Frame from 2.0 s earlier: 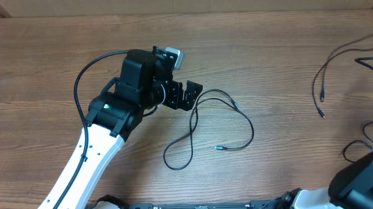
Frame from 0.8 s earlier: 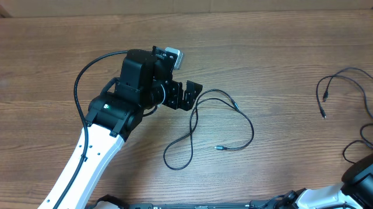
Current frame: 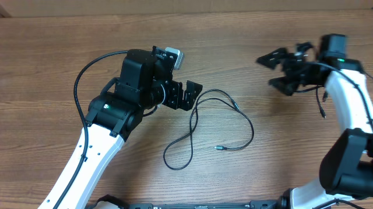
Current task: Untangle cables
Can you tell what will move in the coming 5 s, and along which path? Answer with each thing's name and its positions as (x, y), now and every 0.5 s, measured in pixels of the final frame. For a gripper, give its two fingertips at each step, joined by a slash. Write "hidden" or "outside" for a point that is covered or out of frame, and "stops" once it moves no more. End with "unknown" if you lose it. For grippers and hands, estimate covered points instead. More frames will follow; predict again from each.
short black cable with silver plugs: (209, 127) (209, 127) (209, 127) (209, 127) (209, 127) (210, 126) (214, 125) (219, 120) (254, 69) (315, 14) (325, 30)
robot's right gripper: (252, 64)/(265, 82) (208, 87)/(229, 101) (197, 96)/(218, 111) (193, 102)/(214, 115) (188, 112)/(208, 122) (180, 116)/(199, 123) (191, 125)/(191, 125) (207, 116)/(207, 116) (256, 46)/(256, 46) outside outside

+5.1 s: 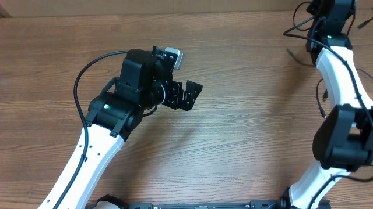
short black cable with silver plugs: (326, 33) (331, 35) stops
robot's right gripper: outside (337, 14)/(343, 20) (319, 27)/(338, 44) (333, 17)/(354, 38) (335, 20)/(359, 43) (298, 51)/(313, 74) (260, 64)/(282, 77) (242, 71)/(269, 78) stops

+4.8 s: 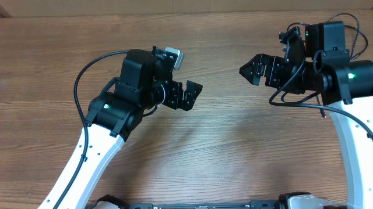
robot's left gripper: (173, 78)/(201, 87) (156, 103)/(185, 114) (146, 105)/(173, 121) (144, 111)/(171, 127) (133, 113)/(162, 128) (114, 114)/(147, 124) (117, 119)/(148, 128) (104, 122)/(134, 123) stops

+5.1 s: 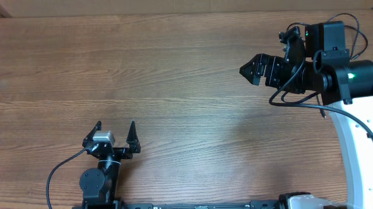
robot's right gripper: (243, 71)/(271, 77) (250, 66)/(279, 71) (246, 93)/(272, 94) (252, 104)/(278, 97) (256, 113)/(283, 107) (259, 119)/(288, 114) (264, 118)/(295, 114) (267, 117)/(299, 114) stops

